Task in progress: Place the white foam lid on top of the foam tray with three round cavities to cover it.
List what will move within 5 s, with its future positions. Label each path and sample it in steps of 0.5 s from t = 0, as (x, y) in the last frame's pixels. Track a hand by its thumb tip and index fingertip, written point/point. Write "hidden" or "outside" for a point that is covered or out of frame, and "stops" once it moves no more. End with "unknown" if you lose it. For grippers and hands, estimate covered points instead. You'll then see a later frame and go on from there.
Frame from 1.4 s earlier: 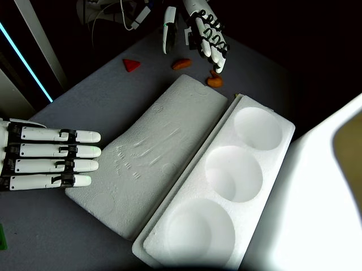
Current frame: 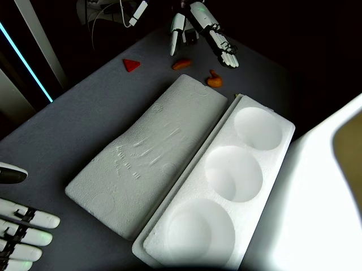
white foam lid: (150, 156) (150, 156) (150, 156) (150, 156) (151, 156) (152, 156) (152, 155) (152, 155) (142, 146) (135, 139) (155, 150)
left robot hand: (27, 175)/(59, 222) (33, 177)/(66, 224) (39, 178)/(73, 226) (51, 180)/(88, 222) (60, 183)/(96, 226) (66, 184)/(100, 228) (71, 184)/(105, 226) (74, 183)/(107, 226) (60, 167)/(94, 215) (37, 162)/(70, 217) (53, 176)/(87, 243)
right robot hand: (172, 55)/(228, 64) (168, 60)/(222, 71) (165, 64)/(216, 77) (165, 68)/(215, 82) (165, 71)/(214, 86) (168, 74)/(214, 89) (171, 77)/(215, 91) (173, 78)/(214, 91) (166, 66)/(209, 80) (163, 45)/(215, 54) (179, 48)/(235, 50)

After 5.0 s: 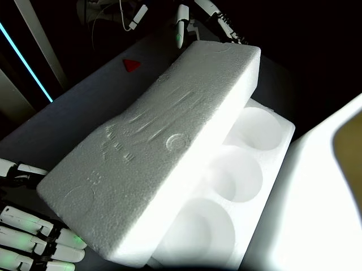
white foam lid: (155, 150) (179, 157) (203, 165) (219, 170) (222, 174) (225, 178) (225, 179) (221, 177) (222, 178) (227, 175) (235, 168)
left robot hand: (53, 176)/(87, 243) (79, 186)/(113, 254) (105, 195)/(140, 264) (123, 204)/(156, 270) (128, 212)/(158, 270) (134, 219)/(160, 270) (133, 224)/(157, 270) (125, 225)/(150, 270) (119, 228)/(143, 270) (125, 221)/(150, 270) (128, 218)/(153, 270)
right robot hand: (179, 48)/(235, 50) (195, 58)/(253, 58) (211, 69)/(271, 67) (222, 77)/(282, 74) (224, 82)/(283, 78) (225, 87)/(285, 81) (224, 90)/(285, 83) (221, 89)/(280, 82) (219, 90)/(276, 80) (220, 88)/(279, 78) (228, 79)/(289, 63)

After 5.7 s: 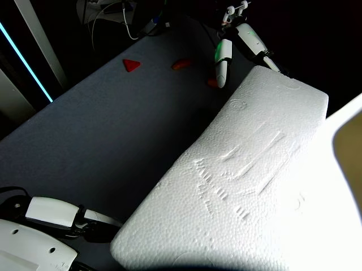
left robot hand: (127, 229)/(141, 270) (129, 226)/(148, 270) (131, 222)/(156, 270) (130, 222)/(155, 270) (126, 225)/(150, 270) (121, 230)/(145, 270) (115, 234)/(139, 270) (110, 239)/(134, 270) (110, 232)/(134, 270) (112, 226)/(137, 270) (117, 220)/(144, 270)
right robot hand: (221, 88)/(283, 77) (221, 87)/(282, 76) (221, 86)/(280, 75) (219, 88)/(279, 77) (218, 89)/(277, 79) (217, 88)/(275, 78) (217, 87)/(274, 76) (218, 86)/(273, 73) (217, 82)/(274, 71) (216, 80)/(274, 70) (215, 81)/(275, 71)

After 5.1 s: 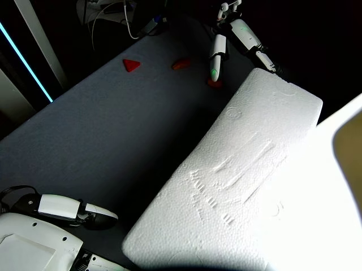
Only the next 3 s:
left robot hand: (118, 219)/(145, 270) (114, 224)/(144, 270) (117, 225)/(146, 270) (115, 227)/(144, 270) (104, 234)/(135, 270) (75, 217)/(113, 260) (50, 167)/(95, 202)
right robot hand: (214, 81)/(275, 72) (213, 82)/(272, 73) (215, 87)/(272, 75) (214, 88)/(270, 78) (212, 90)/(265, 81) (205, 71)/(262, 70) (182, 46)/(241, 51)

